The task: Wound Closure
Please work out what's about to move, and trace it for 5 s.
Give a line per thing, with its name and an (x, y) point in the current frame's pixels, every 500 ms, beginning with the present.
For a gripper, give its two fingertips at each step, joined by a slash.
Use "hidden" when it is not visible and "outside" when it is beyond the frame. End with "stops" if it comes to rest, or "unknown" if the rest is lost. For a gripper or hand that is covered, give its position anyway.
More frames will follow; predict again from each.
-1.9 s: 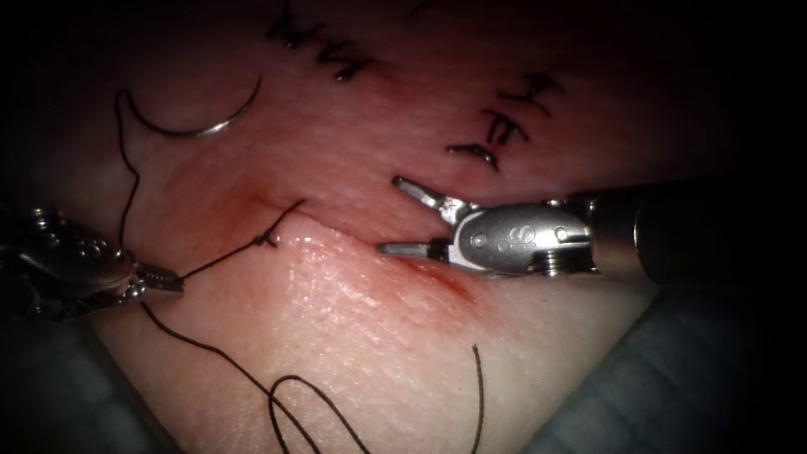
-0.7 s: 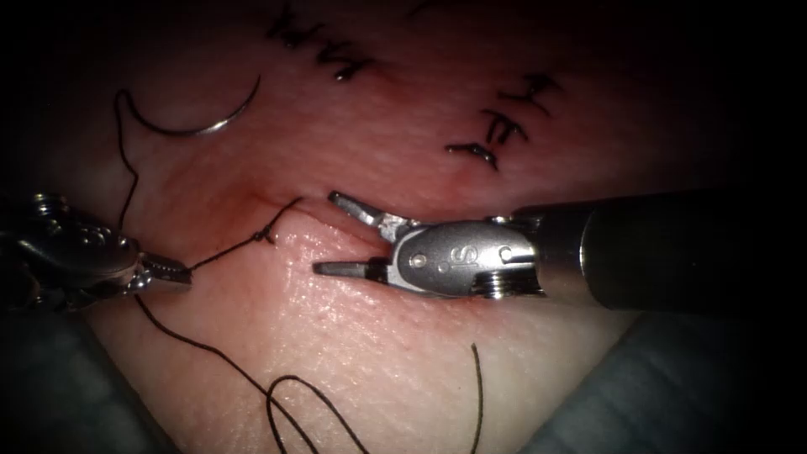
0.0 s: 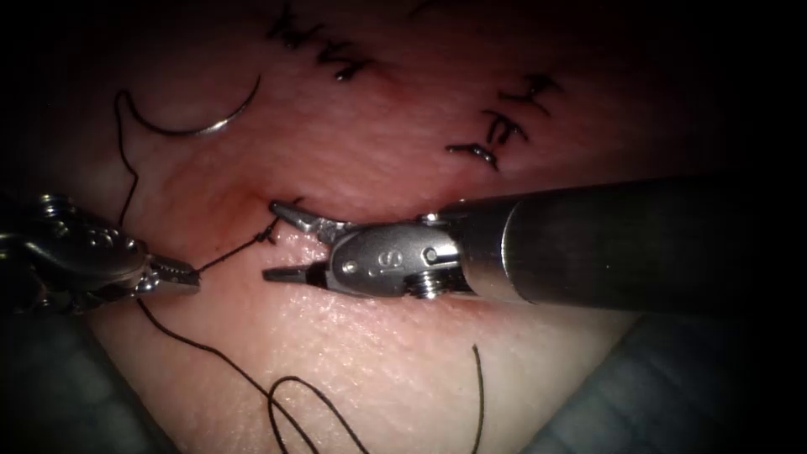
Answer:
short black suture piece: (206, 266) (218, 267) (217, 269) (218, 285) (220, 283) (260, 284) (390, 280) (524, 279) (594, 326) (612, 357) (564, 319)
left gripper: (198, 275)/(198, 286) (214, 271)/(213, 285) (215, 273)/(215, 287) (218, 295)/(218, 306) (215, 296)/(214, 307) (251, 298)/(250, 310) (382, 293)/(381, 305) (518, 290)/(516, 301) (588, 337)/(586, 347) (601, 364)/(603, 381) (537, 313)/(551, 362)
right gripper: (271, 206)/(264, 274) (226, 202)/(218, 270) (200, 201)/(194, 268) (171, 216)/(170, 228) (266, 213)/(257, 261) (382, 216)/(366, 286) (534, 231)/(514, 301) (659, 258)/(630, 324) (718, 273)/(685, 337) (731, 291)/(693, 355) (717, 298)/(680, 363)

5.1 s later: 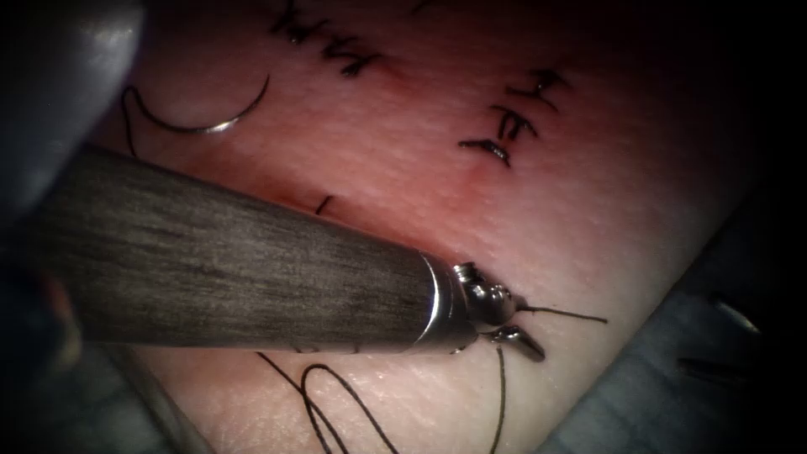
short black suture piece: (555, 311) (557, 318) (644, 334) (559, 322) (527, 320) (481, 306) (437, 298) (423, 307) (410, 317) (415, 316) (421, 314)
left gripper: (525, 303)/(541, 358) (523, 314)/(535, 340) (618, 335)/(636, 424) (535, 327)/(543, 416) (480, 327)/(474, 443) (443, 295)/(448, 424) (428, 262)/(448, 388) (393, 286)/(400, 388) (353, 290)/(348, 388) (286, 260)/(277, 369) (252, 202)/(247, 321)
right gripper: (714, 299)/(677, 364) (706, 300)/(673, 366) (700, 299)/(668, 367) (705, 306)/(671, 372) (694, 305)/(663, 372) (685, 303)/(653, 369) (666, 299)/(635, 366) (658, 297)/(628, 365) (650, 296)/(621, 364) (592, 295)/(563, 364) (541, 274)/(512, 345)

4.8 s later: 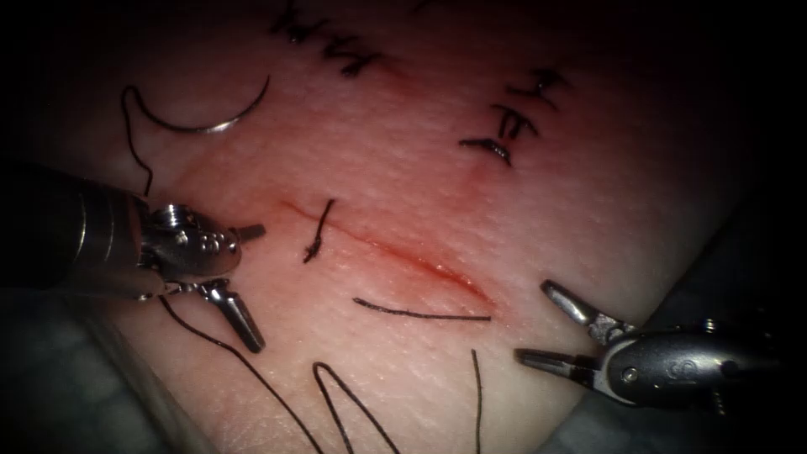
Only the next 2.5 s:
left gripper: (262, 231)/(257, 348) (238, 159)/(233, 280) (216, 105)/(210, 229) (212, 122)/(203, 245) (222, 141)/(214, 265) (227, 144)/(221, 269)
right gripper: (545, 285)/(516, 356) (534, 257)/(506, 329) (523, 226)/(497, 300) (508, 187)/(489, 265) (490, 186)/(480, 264) (486, 186)/(476, 264)

